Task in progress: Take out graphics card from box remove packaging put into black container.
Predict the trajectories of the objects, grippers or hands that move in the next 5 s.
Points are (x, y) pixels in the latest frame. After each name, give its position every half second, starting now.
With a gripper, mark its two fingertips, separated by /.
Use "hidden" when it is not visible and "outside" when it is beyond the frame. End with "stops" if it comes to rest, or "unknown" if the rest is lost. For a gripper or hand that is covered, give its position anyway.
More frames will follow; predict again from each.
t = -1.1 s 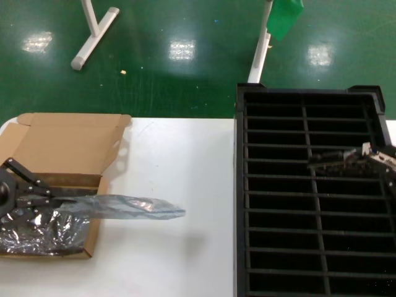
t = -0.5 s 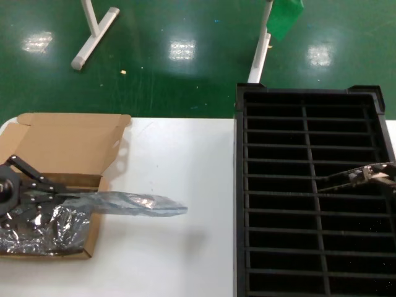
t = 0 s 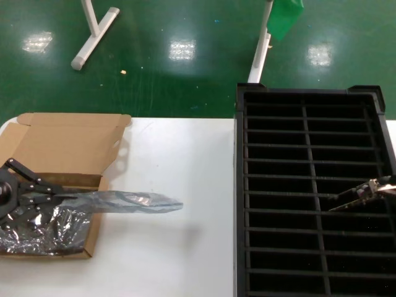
graphics card: (363, 194) (366, 198) (370, 191) (368, 191) (369, 196) (368, 194) (369, 190) (360, 192) (351, 197) stops
translucent antistatic bag: (119, 202) (116, 196) (110, 195) (110, 194) (114, 194) (112, 196) (110, 197) (110, 199) (112, 201) (117, 194) (136, 183)
robot's left gripper: (72, 191)/(72, 196) (70, 188)/(70, 192) (65, 187)/(65, 191) (65, 187)/(65, 191) (70, 185)/(71, 189) (69, 186)/(69, 190) (63, 190)/(64, 194) (64, 191)/(65, 195) (64, 196)/(65, 200) (71, 196)/(71, 201) (121, 203)/(123, 219)
robot's right gripper: (384, 189)/(385, 180) (386, 192)/(386, 183) (391, 185)/(391, 176) (389, 191)/(389, 183) (390, 193)/(390, 184) (388, 194)/(389, 186) (391, 179)/(391, 170) (394, 176)/(395, 159) outside outside (382, 165)/outside

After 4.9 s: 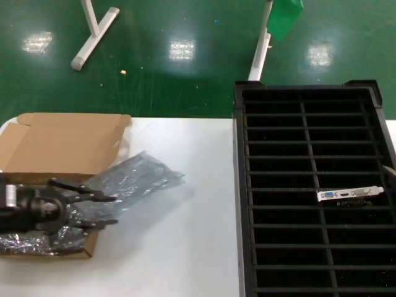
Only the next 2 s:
translucent antistatic bag: (129, 184) (166, 181) stops
robot's left gripper: (110, 202)/(111, 215) (154, 200)/(162, 228) (167, 182)/(192, 224) (145, 165)/(190, 199) (82, 159)/(142, 172)
robot's right gripper: (387, 165)/outside (366, 161)/outside (356, 156)/outside (353, 156)/outside (352, 165)/outside

